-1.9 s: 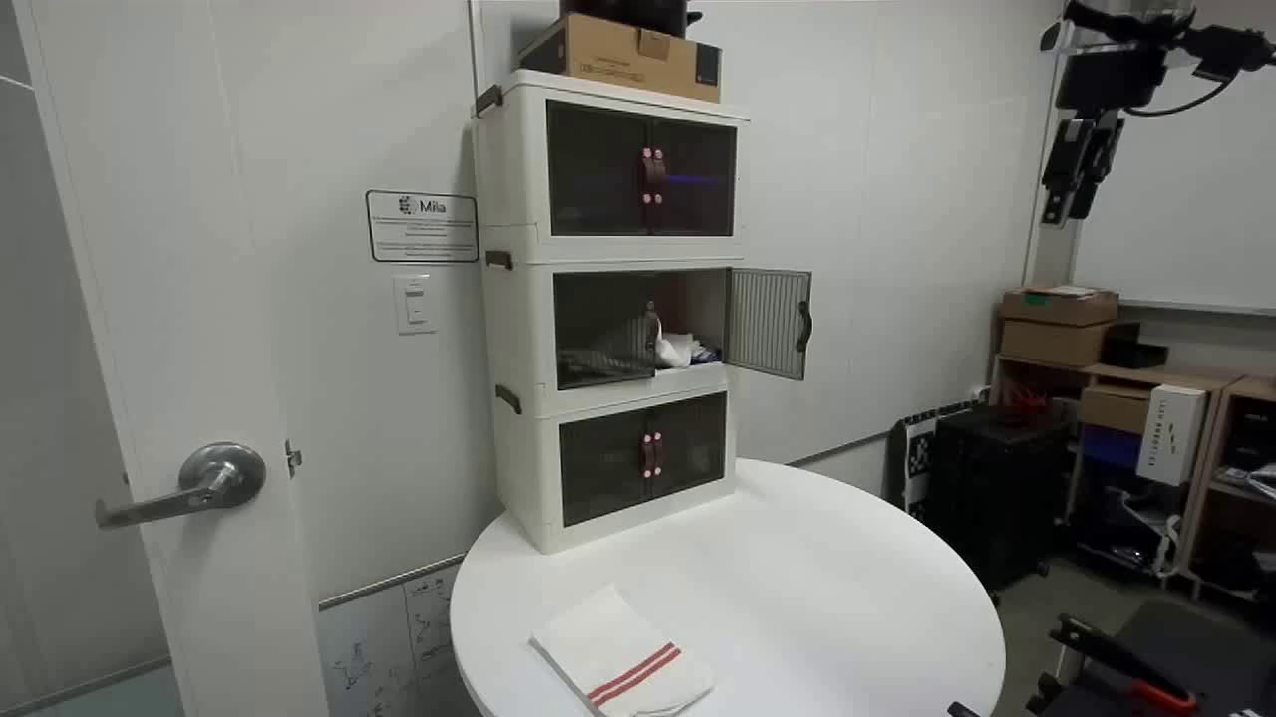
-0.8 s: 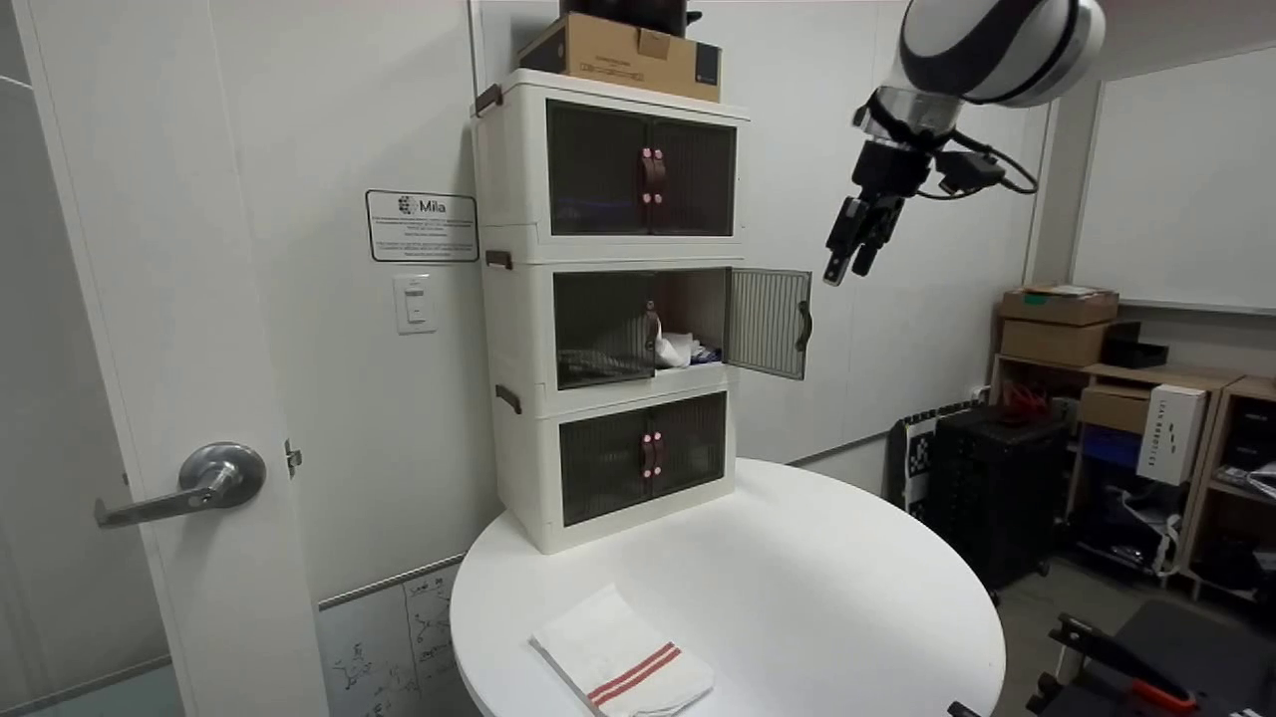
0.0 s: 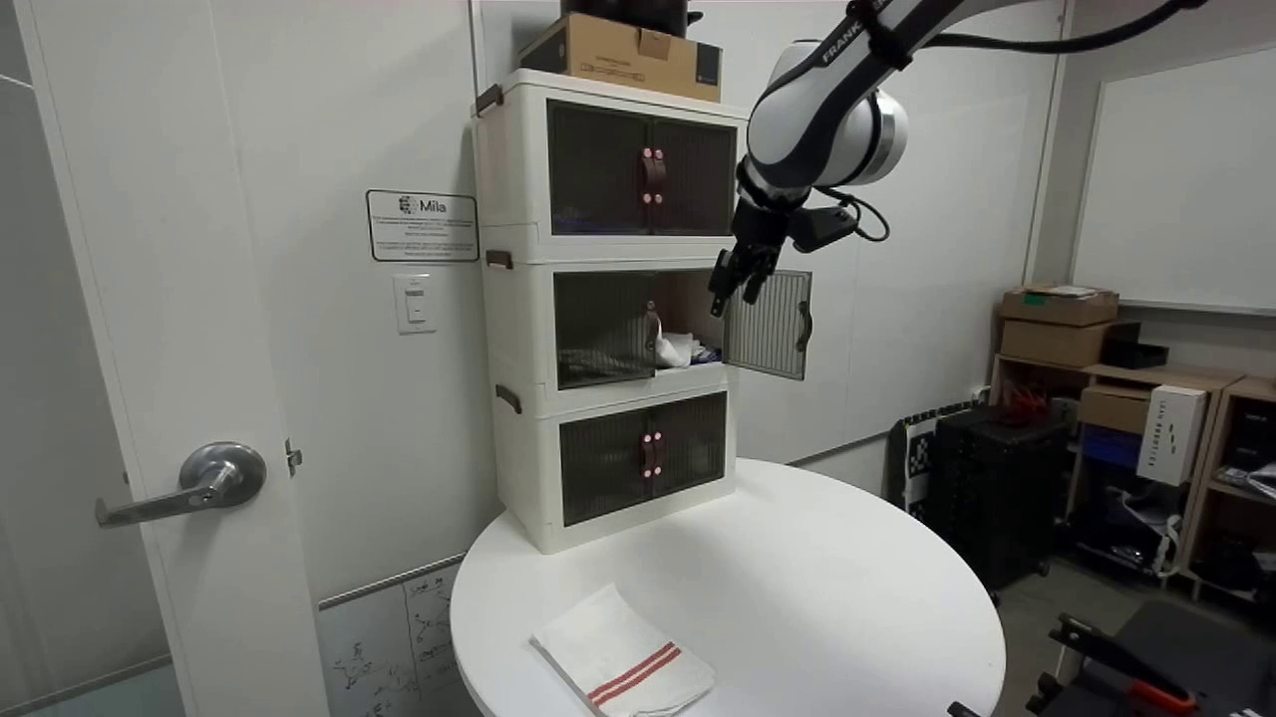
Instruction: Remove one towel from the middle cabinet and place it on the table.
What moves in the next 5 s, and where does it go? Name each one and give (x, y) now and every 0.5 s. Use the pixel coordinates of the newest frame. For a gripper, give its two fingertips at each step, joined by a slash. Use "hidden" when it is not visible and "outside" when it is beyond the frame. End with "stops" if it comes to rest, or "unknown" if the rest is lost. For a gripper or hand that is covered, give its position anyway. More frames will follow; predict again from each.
gripper: (747, 302)/(717, 318) (721, 312)/(692, 331) (713, 332)/(685, 352) (693, 337)/(666, 357) (693, 335)/(667, 358) (699, 329)/(673, 351) (703, 325)/(675, 347) (703, 327)/(675, 348) (697, 325)/(669, 346) (695, 325)/(667, 349) (698, 335)/(671, 360)

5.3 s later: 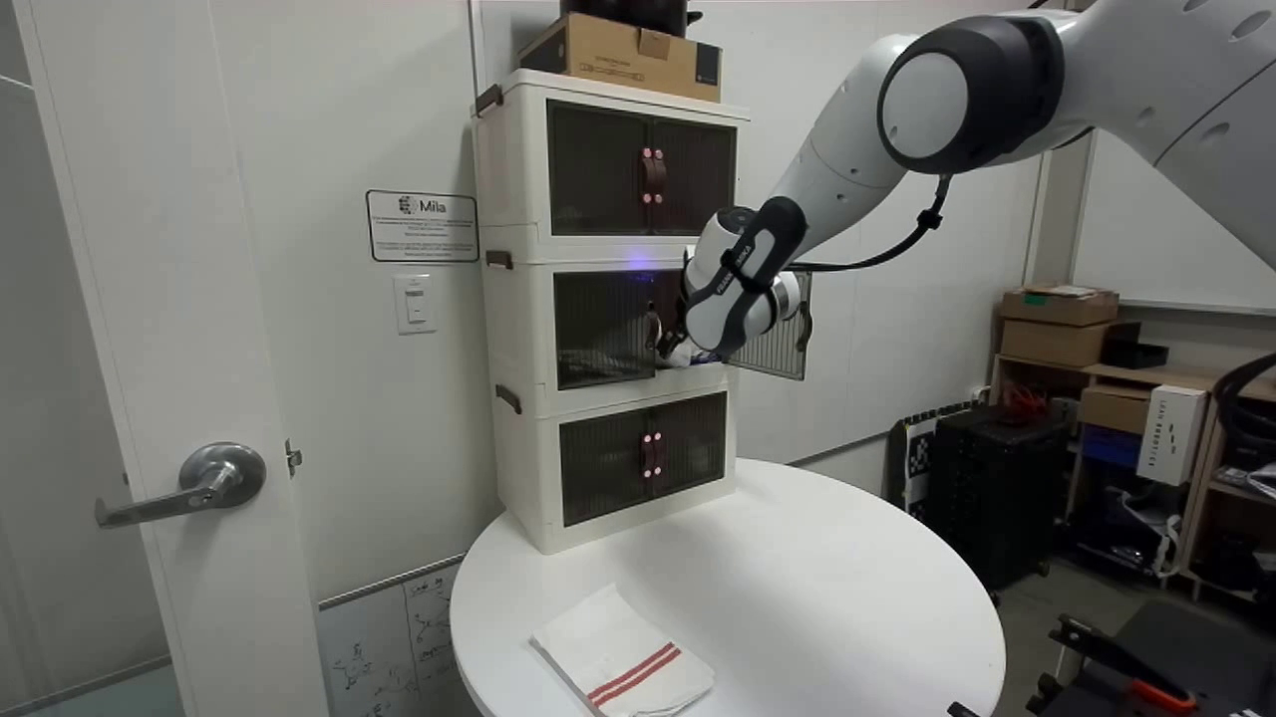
gripper: (691, 331)/(664, 356) (677, 344)/(655, 365) (663, 358)/(655, 365) (671, 329)/(668, 332) (671, 305)/(668, 308) (705, 292)/(701, 296) (709, 309)/(690, 327) (688, 333)/(665, 361) (691, 333)/(669, 362) (665, 345)/(647, 369) (658, 353)/(653, 361)

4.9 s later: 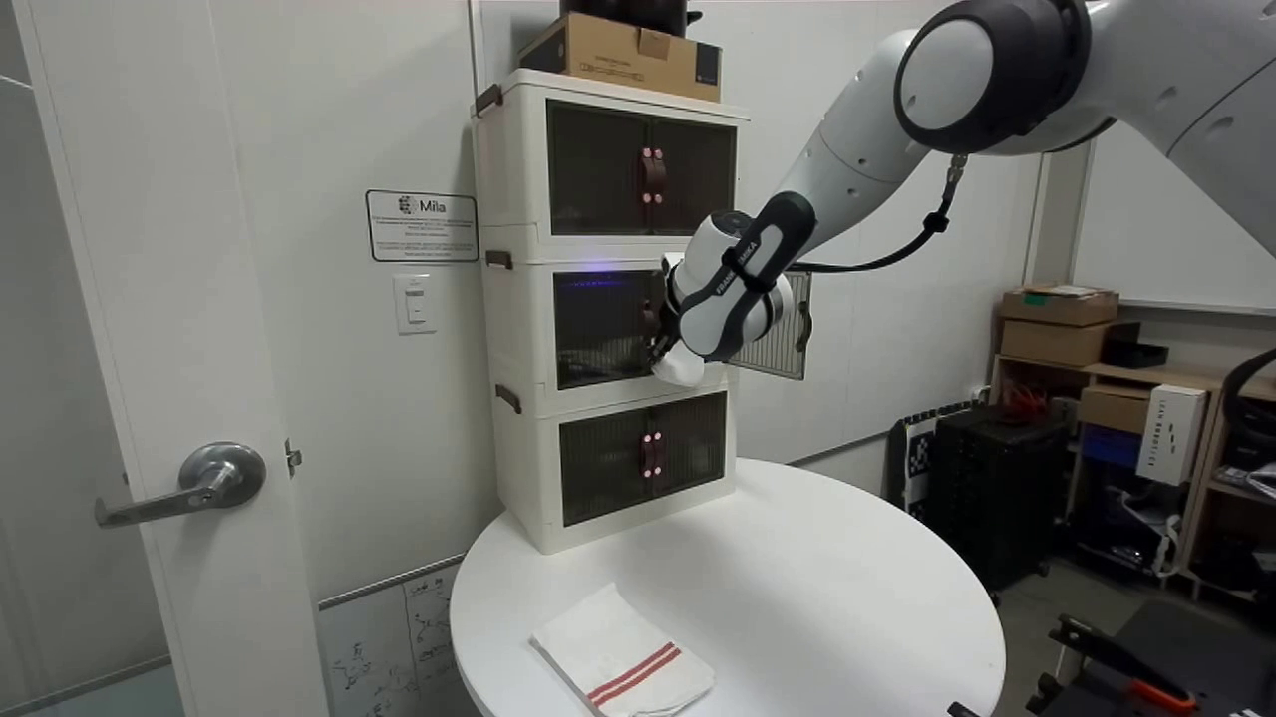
white towel with blue stripes: (676, 363) (679, 355) (694, 325) (711, 304) (728, 295) (712, 388) (737, 482) (746, 527) (743, 551) (735, 570) (730, 590)
gripper: (658, 353)/(651, 363) (666, 341)/(664, 344) (711, 288)/(709, 291) (734, 259)/(731, 262) (756, 242)/(753, 245) (723, 351)/(721, 354) (751, 431)/(749, 434) (753, 481)/(751, 484) (754, 505)/(751, 509) (752, 489)/(732, 505) (753, 443)/(721, 463)

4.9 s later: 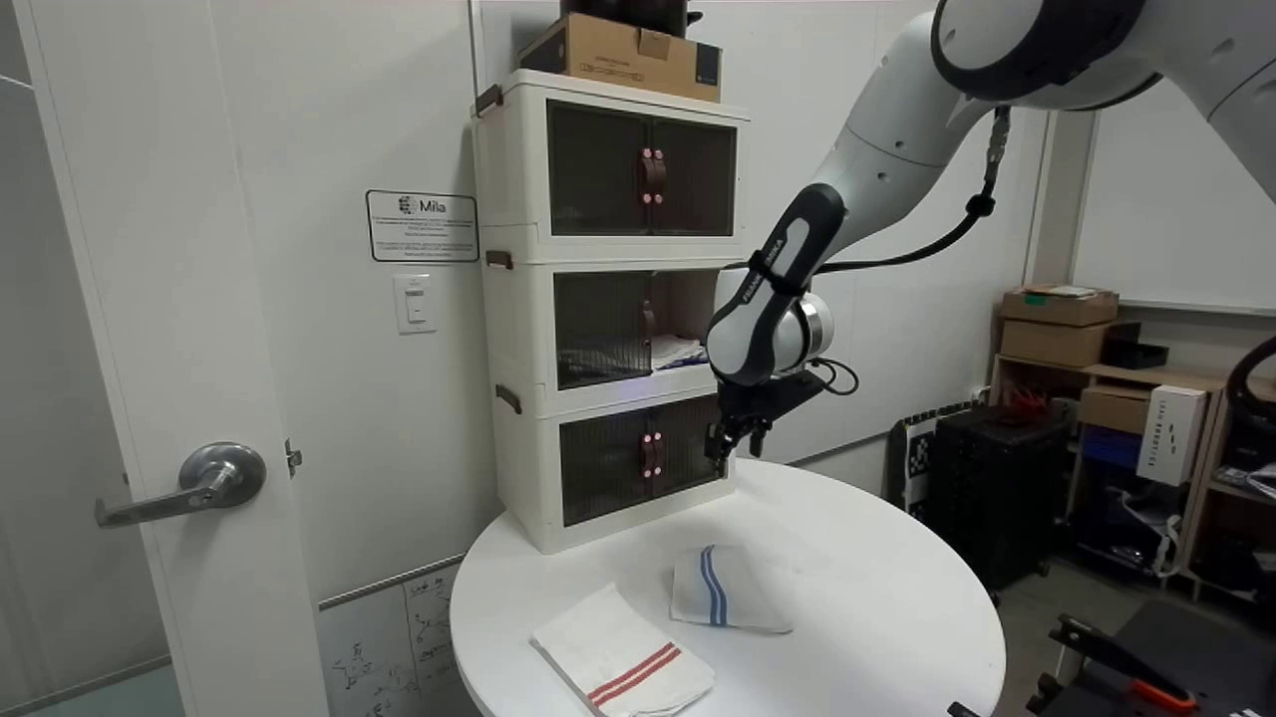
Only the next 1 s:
gripper: (754, 456)/(722, 477) (748, 431)/(716, 448) (773, 409)/(746, 426)

